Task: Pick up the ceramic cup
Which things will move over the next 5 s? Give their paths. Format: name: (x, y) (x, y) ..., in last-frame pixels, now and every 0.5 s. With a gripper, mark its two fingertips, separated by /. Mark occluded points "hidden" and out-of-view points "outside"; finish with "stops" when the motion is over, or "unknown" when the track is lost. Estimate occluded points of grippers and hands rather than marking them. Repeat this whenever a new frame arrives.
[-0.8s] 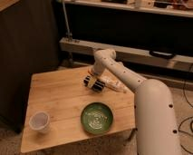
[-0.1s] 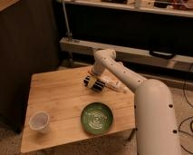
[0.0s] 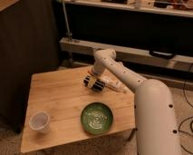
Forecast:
robot's right gripper: (88, 86)/(93, 73) (88, 86)/(93, 73) (88, 86)/(93, 73) (87, 86)/(91, 72) (82, 90)/(76, 73) (78, 95)/(64, 80) (76, 95)/(60, 81) (68, 98)/(46, 95) (62, 105)/(38, 110) (64, 109)/(40, 115) (62, 113)/(41, 118)

